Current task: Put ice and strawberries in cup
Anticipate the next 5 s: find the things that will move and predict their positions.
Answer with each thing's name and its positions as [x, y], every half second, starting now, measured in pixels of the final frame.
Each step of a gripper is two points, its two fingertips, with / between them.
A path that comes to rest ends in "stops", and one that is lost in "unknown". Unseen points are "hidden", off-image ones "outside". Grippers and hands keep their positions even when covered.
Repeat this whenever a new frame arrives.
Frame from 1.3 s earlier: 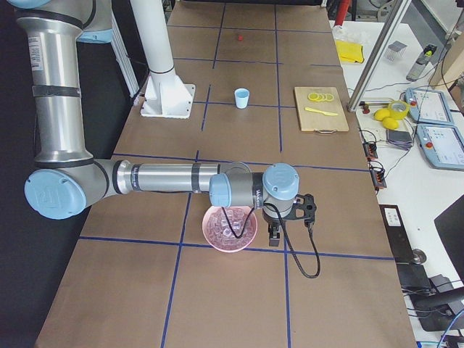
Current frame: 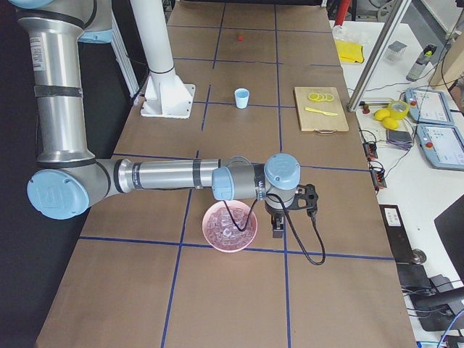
black robot gripper: [278, 237]/[276, 225] [271, 232]/[268, 220] [265, 227]/[261, 216] [259, 222]/[253, 212] [254, 225]/[248, 214] [251, 227]/[244, 217] [247, 230]/[240, 220] [246, 231]/[239, 220] [244, 232]/[238, 221] stops

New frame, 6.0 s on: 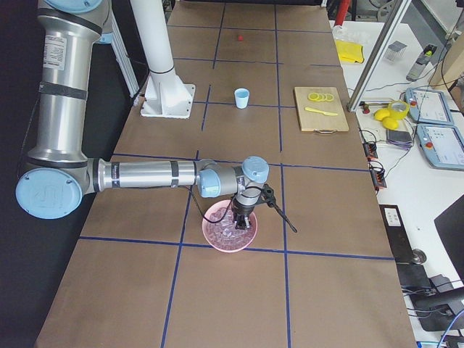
clear ice cube: [239, 226] [248, 211] [267, 170] [260, 139] [252, 108] [246, 86] [246, 87] [245, 87] [245, 88] hidden hidden
black robot gripper: [241, 228]/[238, 224] [250, 213]/[247, 209] [269, 172]/[266, 168] [261, 141]/[259, 137] [253, 109]/[252, 106] [246, 86]/[246, 84] [246, 87]/[246, 85] [245, 88]/[245, 86] [245, 89]/[245, 86] [244, 89]/[244, 86] [246, 97]/[245, 93]

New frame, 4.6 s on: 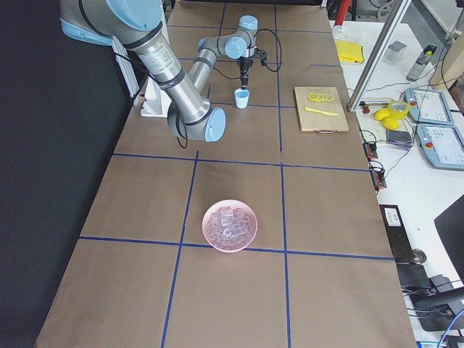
black robot gripper: [244, 89]/[244, 86] [246, 99]/[245, 94] [248, 109]/[246, 103] [250, 138]/[244, 130] [252, 172]/[242, 163] [254, 207]/[239, 195] [252, 218]/[237, 206] [249, 227]/[235, 214] [245, 230]/[231, 218] [241, 233]/[228, 222] [239, 235]/[227, 224]

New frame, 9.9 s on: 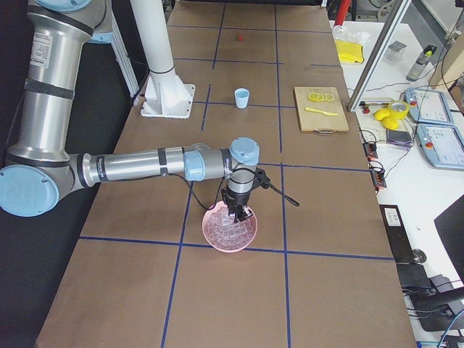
clear ice cube: [233, 218] [240, 174] [246, 130] [250, 95] [245, 93] [241, 91] hidden hidden hidden hidden hidden
black robot gripper: [237, 221]/[233, 217] [243, 176]/[239, 173] [249, 132]/[246, 129] [252, 96]/[250, 94] [246, 93]/[245, 91] [242, 91]/[241, 89] [242, 92]/[242, 89] [243, 92]/[243, 89] [247, 91]/[246, 87] [251, 93]/[251, 87] [248, 128]/[247, 120]

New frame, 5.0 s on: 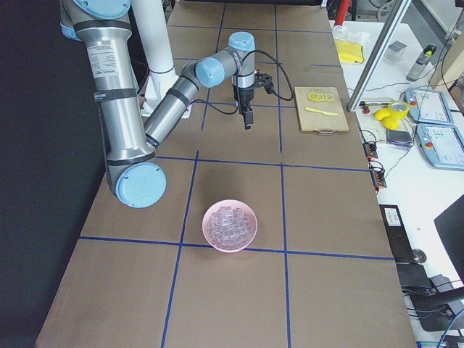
clear ice cube: [226, 225] [226, 225] [226, 225] [226, 225] [226, 225] [226, 225] [226, 225] [226, 225] [227, 222] [230, 206] [234, 189]
black robot gripper: [248, 129]/[246, 121] [239, 174]/[237, 166] [233, 207]/[230, 198] [233, 216]/[230, 207] [232, 224]/[229, 215] [231, 228]/[228, 219] [230, 229]/[227, 220] [229, 230]/[226, 222] [228, 227]/[226, 219] [232, 210]/[229, 203] [235, 192]/[233, 187]

